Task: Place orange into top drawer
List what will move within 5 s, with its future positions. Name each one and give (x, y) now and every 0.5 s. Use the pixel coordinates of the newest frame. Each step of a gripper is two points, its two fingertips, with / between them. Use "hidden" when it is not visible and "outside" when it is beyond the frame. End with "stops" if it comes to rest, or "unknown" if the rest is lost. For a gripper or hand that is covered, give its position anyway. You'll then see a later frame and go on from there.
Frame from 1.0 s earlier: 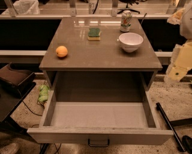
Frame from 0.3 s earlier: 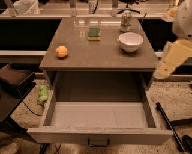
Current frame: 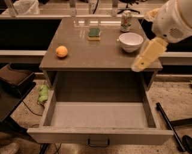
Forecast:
robot gripper with yellow fingers: (135, 69)/(145, 17) (115, 59)/(129, 12) (104, 54)/(122, 8) (96, 53)/(112, 11) (80, 52)/(94, 16) (68, 56)/(81, 25) (58, 59)/(71, 30) (53, 61)/(65, 35) (52, 61)/(62, 40) (52, 57)/(58, 44) (52, 55)/(56, 46)

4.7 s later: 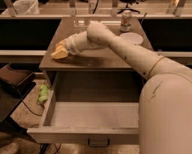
orange: (61, 51) (60, 52) (61, 48) (60, 55) (69, 63) (83, 71) (96, 79) (94, 85) (91, 92) (90, 97) (91, 100)
robot gripper with yellow fingers: (52, 55)/(57, 46) (52, 55)/(55, 47) (52, 52)/(56, 44) (49, 61)/(55, 49) (58, 68)/(64, 56) (72, 75)/(77, 64) (85, 82)/(91, 72) (84, 89)/(89, 80) (83, 96)/(86, 87) (82, 102)/(85, 93) (84, 105)/(86, 96)

